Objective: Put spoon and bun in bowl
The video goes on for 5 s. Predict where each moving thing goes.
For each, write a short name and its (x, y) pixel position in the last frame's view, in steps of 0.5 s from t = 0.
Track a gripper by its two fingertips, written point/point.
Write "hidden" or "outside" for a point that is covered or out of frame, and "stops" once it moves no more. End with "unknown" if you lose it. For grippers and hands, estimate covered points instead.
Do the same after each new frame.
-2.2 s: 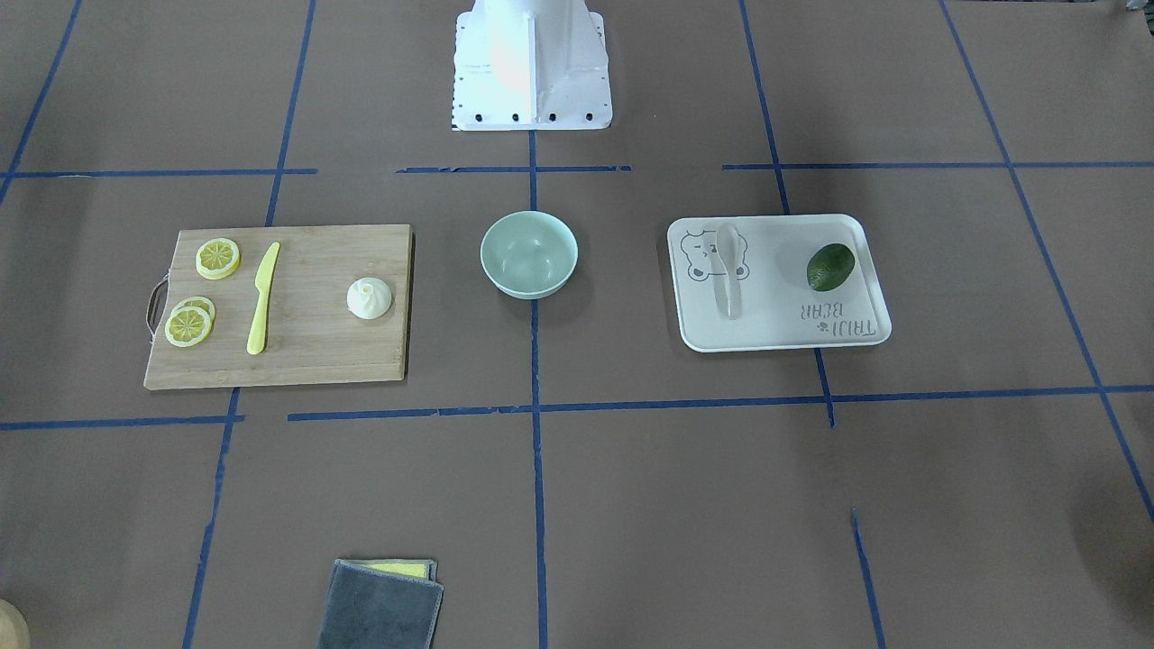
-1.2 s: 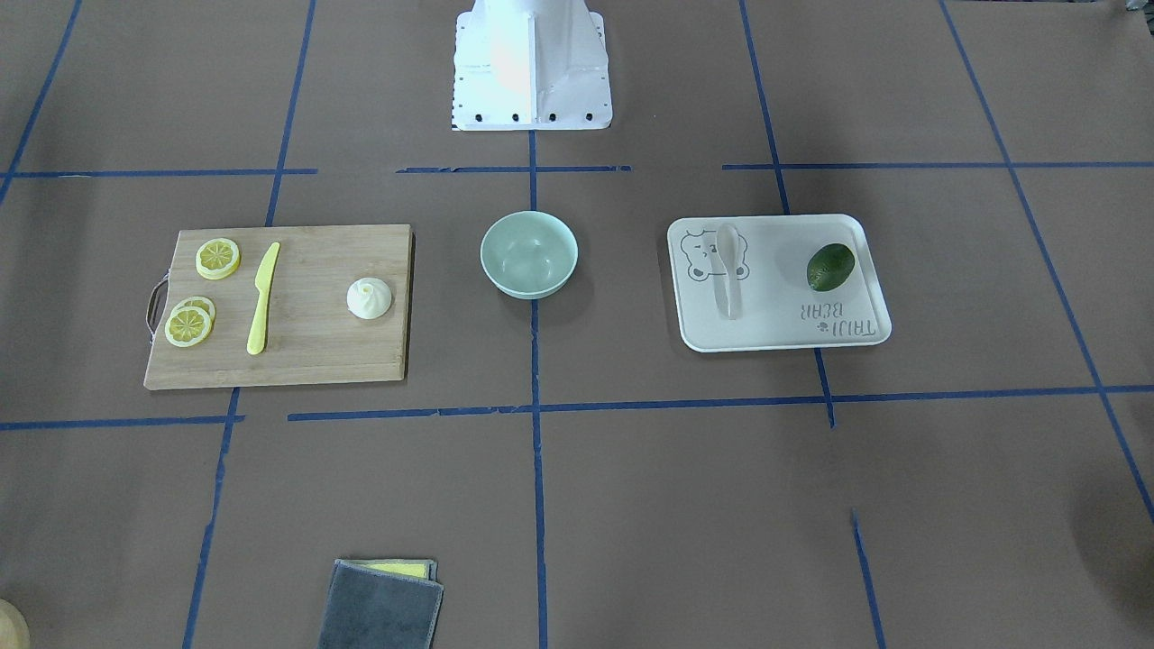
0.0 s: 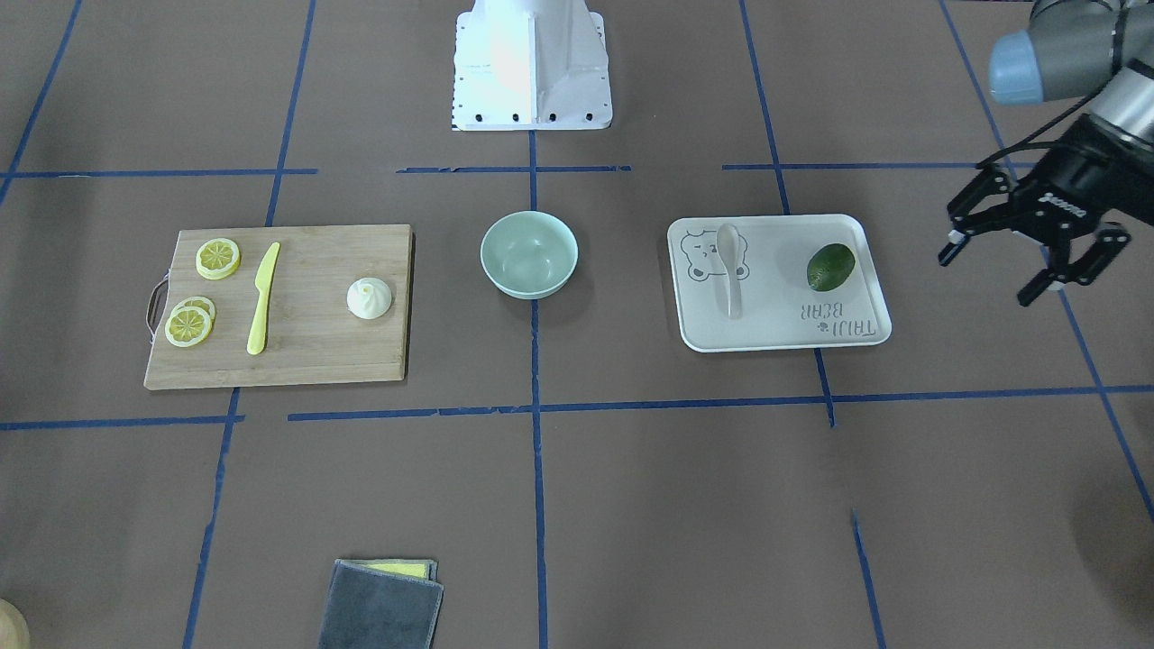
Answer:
white spoon: (730, 269) (730, 269) (730, 269) (730, 269) (730, 269) (696, 270) (641, 271) (591, 272) (551, 272) stops
robot's left gripper: (1019, 302)/(945, 266) (874, 301)/(809, 282) (794, 287)/(738, 283) (745, 289)/(707, 289) (739, 291)/(711, 290) (726, 290)/(717, 290) (669, 289)/(659, 290) (578, 278)/(569, 282) (565, 276)/(547, 281) (631, 252)/(568, 250) (812, 292)/(739, 272)

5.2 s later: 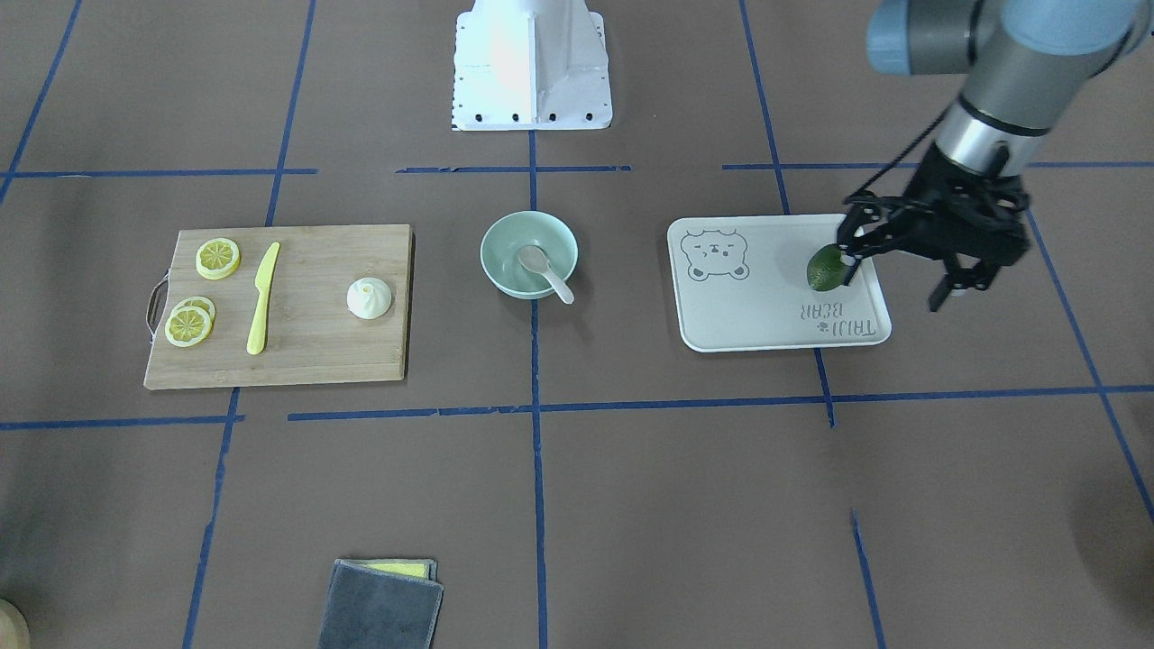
white round bun: (370, 297) (370, 297) (370, 297) (370, 297) (370, 297) (370, 297) (370, 297) (390, 293) (417, 288) (454, 276) (494, 263)
robot's left gripper: (922, 305)/(844, 282) outside/(1091, 264) outside outside stops
robot's right gripper: outside (19, 261)/outside (177, 247)/(95, 277) (306, 248)/(232, 266) (387, 259)/(335, 269) (384, 281)/(350, 287) (383, 291)/(353, 295) (371, 295)/(371, 295) (408, 285)/(407, 285) (492, 250)/(492, 250) (531, 234)/(508, 237)

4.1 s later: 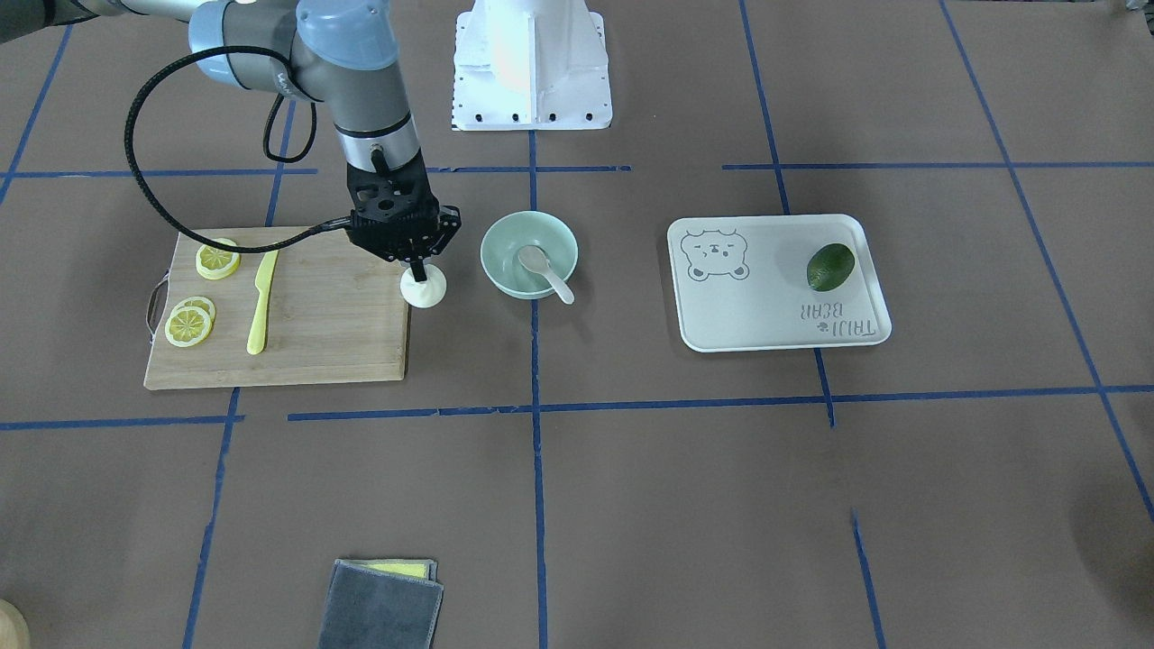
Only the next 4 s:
white round bun: (422, 287) (462, 273) (501, 260) (510, 258) stops
robot's right gripper: (421, 280)/(421, 281) (502, 245)/(502, 245) (536, 232)/(505, 236) (490, 255)/(415, 270) (210, 325)/(120, 360) outside outside outside outside

